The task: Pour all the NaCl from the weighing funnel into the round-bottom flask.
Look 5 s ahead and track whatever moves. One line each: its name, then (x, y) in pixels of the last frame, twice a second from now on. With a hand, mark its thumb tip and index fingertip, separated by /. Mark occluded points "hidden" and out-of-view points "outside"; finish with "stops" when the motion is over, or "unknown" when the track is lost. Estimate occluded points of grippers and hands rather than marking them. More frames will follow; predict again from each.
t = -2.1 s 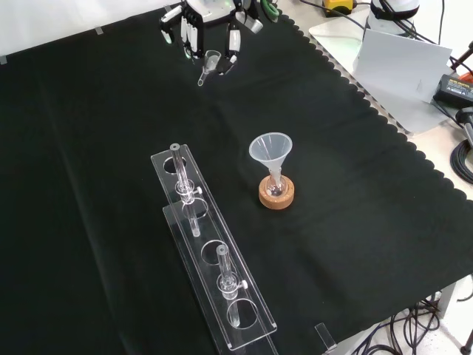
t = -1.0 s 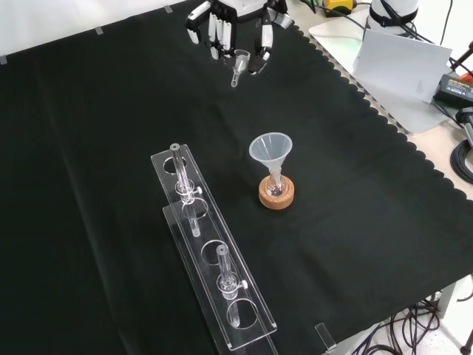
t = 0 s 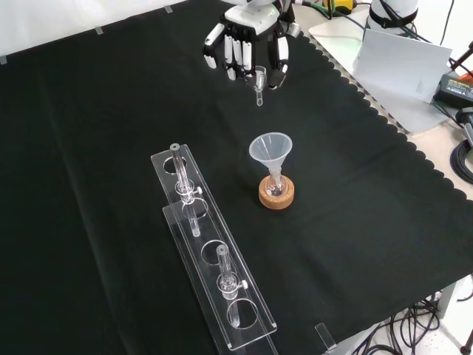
clear glass weighing funnel: (259, 83) (263, 89) (266, 96) (268, 101) (268, 105) (268, 108) (266, 114) (263, 118) (261, 119) stops
white and black five-fingered robot hand: (271, 87)/(251, 81) (275, 92)/(255, 88) (278, 98)/(259, 96) (280, 103)/(261, 101) (279, 106)/(260, 105) (279, 109)/(260, 109) (277, 114)/(260, 116) (273, 115)/(257, 119) (270, 115)/(256, 120) stops

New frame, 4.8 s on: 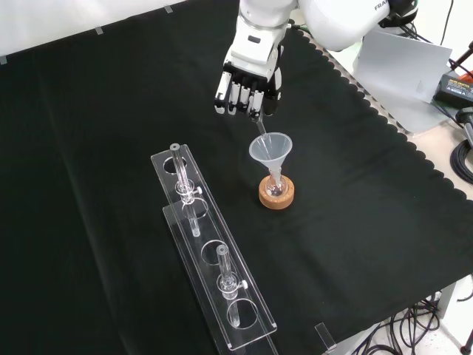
white and black five-fingered robot hand: (268, 112)/(255, 119) (269, 112)/(257, 119) (268, 113)/(258, 120) (268, 113)/(259, 121) (264, 113)/(257, 122) (260, 111)/(252, 122) (258, 110)/(251, 122) (259, 109)/(255, 123) (257, 108)/(256, 125) stops

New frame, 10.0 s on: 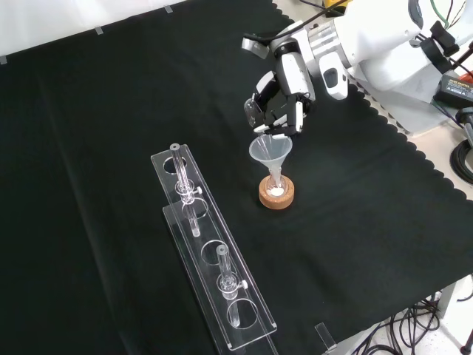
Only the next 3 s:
clear glass weighing funnel: (257, 124) (258, 124) (259, 124) (258, 119) (258, 116) (258, 113) (257, 111)
white and black five-fingered robot hand: (255, 104)/(259, 124) (256, 104)/(259, 124) (257, 104)/(260, 124) (257, 100)/(259, 120) (258, 97)/(258, 117) (258, 96)/(258, 115) (258, 94)/(256, 112)

